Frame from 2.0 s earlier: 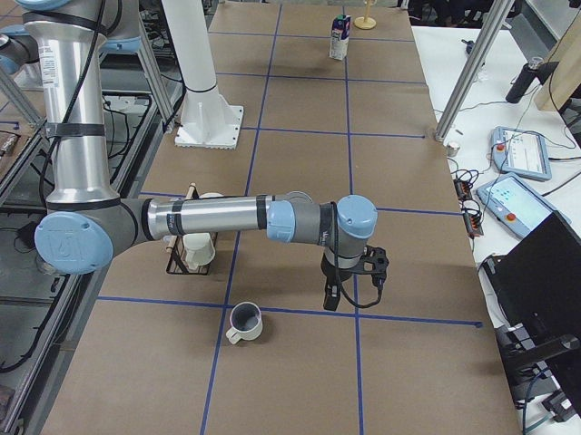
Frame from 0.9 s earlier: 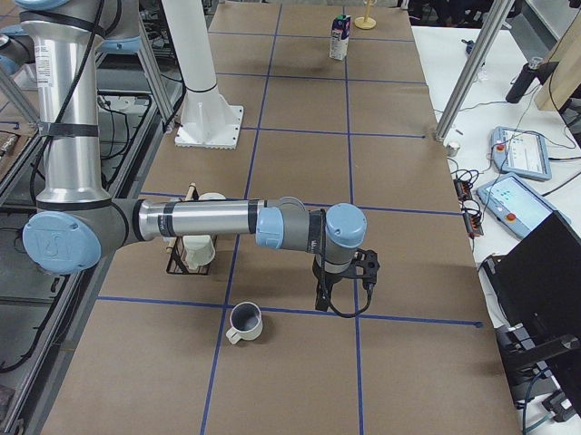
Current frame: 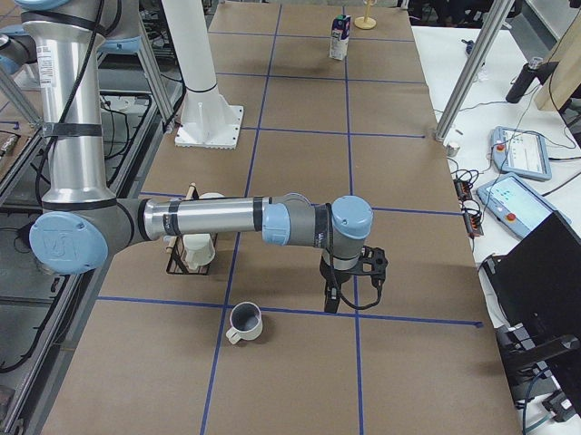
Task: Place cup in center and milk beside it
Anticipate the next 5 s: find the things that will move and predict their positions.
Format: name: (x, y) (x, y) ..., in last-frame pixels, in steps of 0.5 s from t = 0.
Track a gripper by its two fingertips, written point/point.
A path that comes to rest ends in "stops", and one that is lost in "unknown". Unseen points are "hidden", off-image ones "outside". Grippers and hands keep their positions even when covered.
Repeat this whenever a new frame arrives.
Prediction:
white mug with dark interior: (245, 323) (245, 323) (245, 323) (245, 323) (245, 323) (245, 323) (247, 319) (251, 312) (255, 306) (313, 254) (360, 201)
robot's right gripper: (331, 277)/(329, 308) (333, 276)/(331, 307) (318, 279)/(318, 310) (276, 298)/(280, 330) (257, 312)/(260, 345) (252, 319)/(255, 352) (251, 315)/(254, 347) (249, 317)/(251, 343) (261, 320)/(262, 322) (322, 277)/(322, 279) (374, 197)/(375, 199)

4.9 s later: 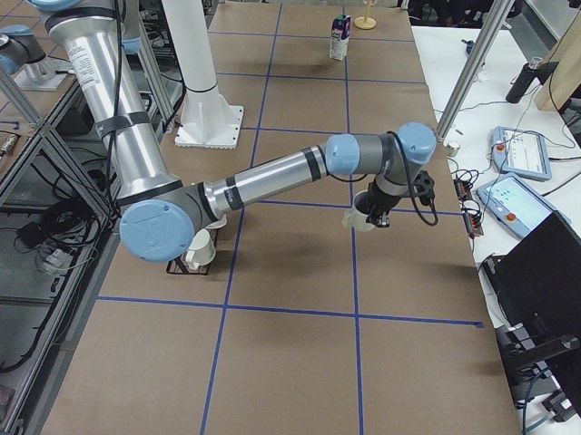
white mug with dark interior: (360, 212) (359, 159) (356, 134) (352, 134) (348, 133) stops
robot's left gripper: outside/(322, 2) outside/(323, 2) outside/(323, 2) outside/(322, 3) outside/(322, 4) outside/(324, 1) outside/(332, 2) (343, 9)/(335, 16) (344, 13)/(335, 20) stops
robot's right gripper: (369, 215)/(370, 217) (368, 154)/(368, 155) (356, 131)/(356, 132) (348, 130)/(348, 131) (348, 129)/(348, 131) (355, 109)/(355, 124) (362, 108)/(361, 127) (367, 130)/(368, 151) stops

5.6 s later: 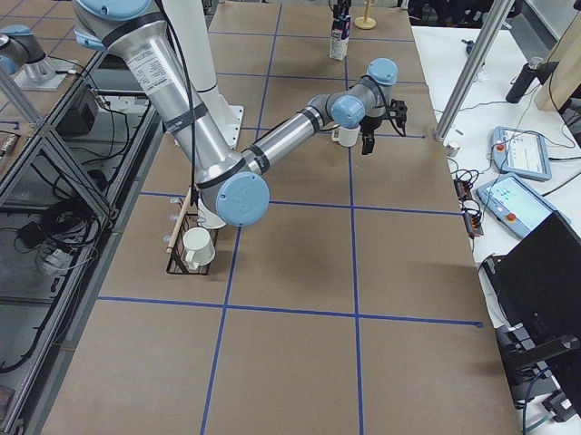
blue and white milk carton: (340, 38) (340, 38) (341, 38) (346, 38) (351, 37) (352, 64) (352, 91) (352, 98) (351, 105) stops
robot's left gripper: (346, 20)/(338, 27) (344, 24)/(336, 31) (342, 27)/(338, 31) (346, 17)/(342, 21) (354, 21)/(352, 25) (352, 57)/(351, 62) (353, 81)/(353, 86) (351, 91)/(350, 96) (351, 93)/(351, 100) (358, 78)/(359, 87) (359, 47)/(360, 52)
robot's right gripper: (363, 133)/(364, 153) (363, 132)/(365, 153) (363, 132)/(365, 153) (363, 132)/(365, 153) (362, 133)/(364, 154) (361, 135)/(362, 156) (360, 135)/(361, 156) (359, 135)/(361, 156) (359, 136)/(361, 156) (361, 137)/(363, 157) (366, 145)/(367, 167)

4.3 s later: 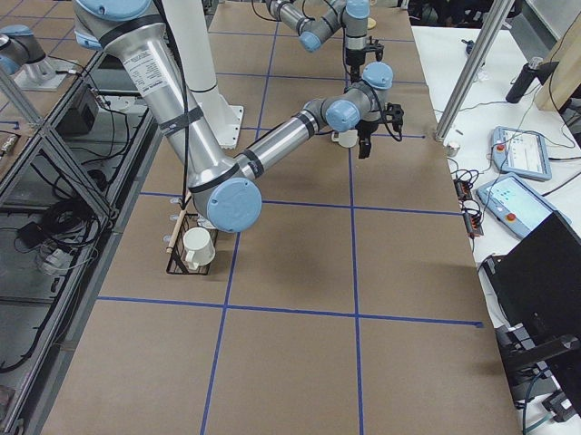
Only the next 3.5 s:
robot's left gripper: (354, 87)/(354, 96) (360, 59)/(362, 65) (357, 23)/(359, 29) (347, 0)/(346, 6) outside/(331, 5) outside/(328, 0) stops
robot's right gripper: (360, 136)/(362, 157) (363, 143)/(365, 164) (374, 161)/(374, 184) (375, 202)/(376, 227) (346, 249)/(350, 279) (335, 264)/(337, 295) (324, 273)/(324, 305) (324, 272)/(324, 304)

